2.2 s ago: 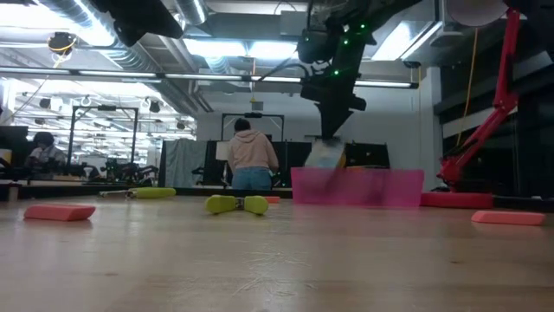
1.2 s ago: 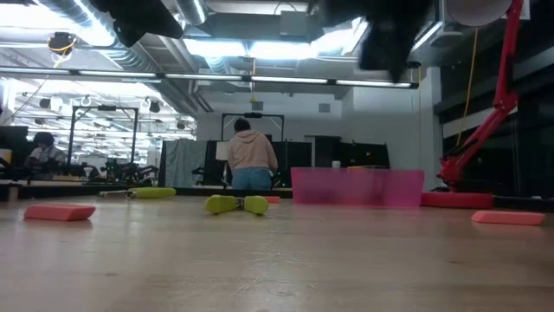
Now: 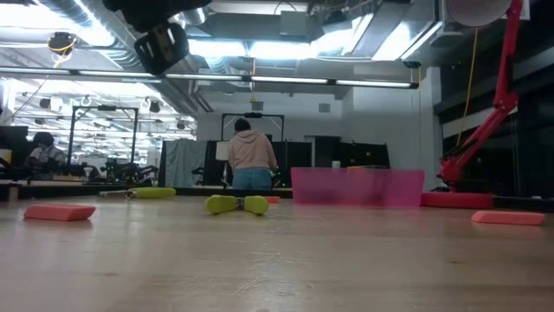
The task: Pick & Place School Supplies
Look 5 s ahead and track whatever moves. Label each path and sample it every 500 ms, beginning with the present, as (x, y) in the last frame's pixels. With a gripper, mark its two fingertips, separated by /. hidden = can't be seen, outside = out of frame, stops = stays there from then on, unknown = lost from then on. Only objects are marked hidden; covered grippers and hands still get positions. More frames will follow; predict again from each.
green and yellow crayon box: hidden hidden hidden hidden hidden hidden (540, 238) (469, 242) (339, 215) (320, 206) (323, 205)
robot's right gripper: outside outside outside outside outside outside outside (414, 188)/(414, 188) (299, 187)/(299, 187) (315, 193)/(315, 193) (309, 184)/(309, 184)

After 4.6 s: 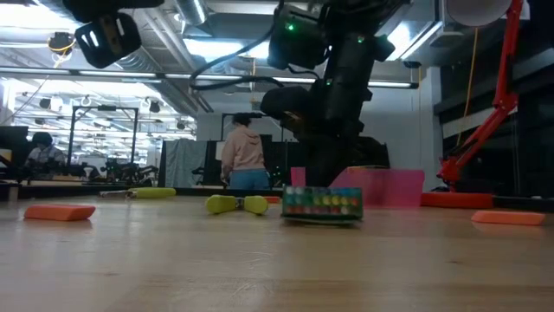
green and yellow crayon box: (322, 205) (324, 205) (322, 205) (321, 205) (319, 205) (319, 205) (319, 204) (315, 202) (305, 195) (298, 183) (296, 171)
robot's left gripper: outside outside outside outside outside outside outside outside outside outside (256, 8)/(256, 8)
robot's right gripper: (315, 193)/(315, 193) (308, 184)/(308, 184) (305, 181)/(305, 181) (305, 189)/(305, 189) (291, 173)/(291, 173) (291, 173)/(291, 173) (295, 177)/(295, 177) (297, 187)/(297, 187) (290, 199)/(290, 199) stops

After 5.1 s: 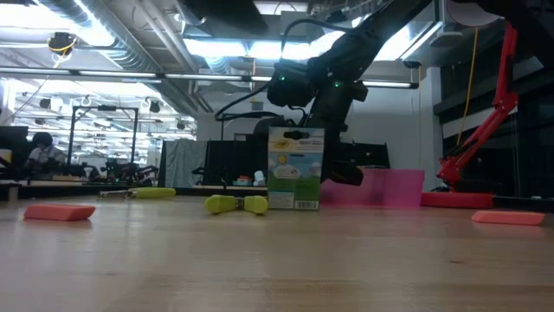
robot's left gripper: (265, 31)/(265, 31) (280, 64)/(275, 66) (292, 109)/(290, 114) (295, 125)/(293, 129) (296, 130)/(295, 135) (308, 117)/(308, 121) (307, 122)/(307, 125) (306, 124)/(305, 127) (304, 137)/(305, 140) (302, 141)/(302, 141) (301, 142)/(301, 142)
robot's right gripper: (292, 201)/(292, 201) (290, 199)/(290, 199) (287, 198)/(287, 198) (287, 197)/(287, 197) (285, 197)/(285, 197) (284, 196)/(284, 196) (284, 195)/(284, 195) (283, 195)/(283, 195) (282, 195)/(282, 195) (281, 194)/(281, 194) (263, 184)/(269, 188)

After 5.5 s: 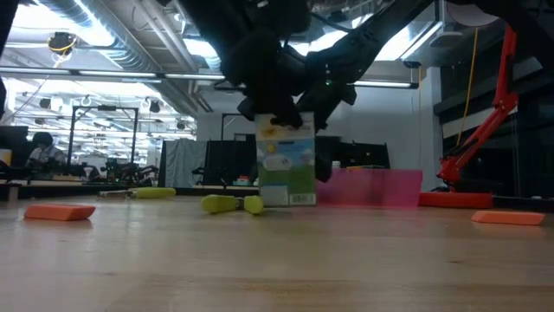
green and yellow crayon box: (287, 159) (261, 135) (235, 110) (242, 101) (272, 103) (301, 105) (338, 124) hidden hidden hidden hidden
robot's left gripper: (299, 126)/(299, 126) (276, 80)/(276, 80) (243, 53)/(243, 53) (232, 59)/(232, 59) (258, 81)/(258, 81) (292, 81)/(292, 81) (331, 98)/(331, 98) (324, 113)/(328, 109) (269, 106)/(266, 94) (227, 18)/(216, 1) outside
robot's right gripper: (251, 174)/(259, 181) (230, 129)/(237, 137) (235, 71)/(240, 80) (270, 4)/(275, 16) outside outside outside outside outside/(451, 8) (497, 83)/(496, 86) (532, 148)/(517, 157)

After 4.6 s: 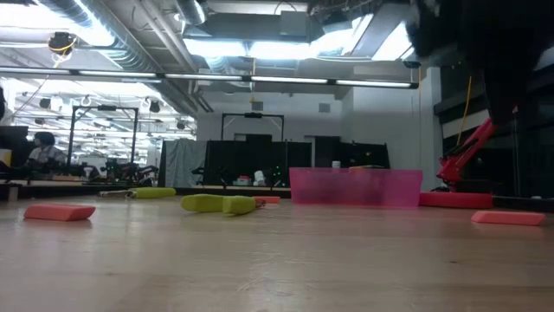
pink eraser: (508, 218) (508, 218) (508, 218) (508, 218) (508, 216) (500, 214) (495, 212) (512, 199) (468, 100) hidden hidden
robot's right gripper: (509, 108)/(507, 111) (552, 149)/(533, 158) outside/(540, 142) (541, 146)/(516, 155) (541, 198)/(522, 200) (515, 204)/(503, 205) (504, 203)/(500, 204) (527, 193)/(526, 194) (486, 94)/(486, 98) outside outside

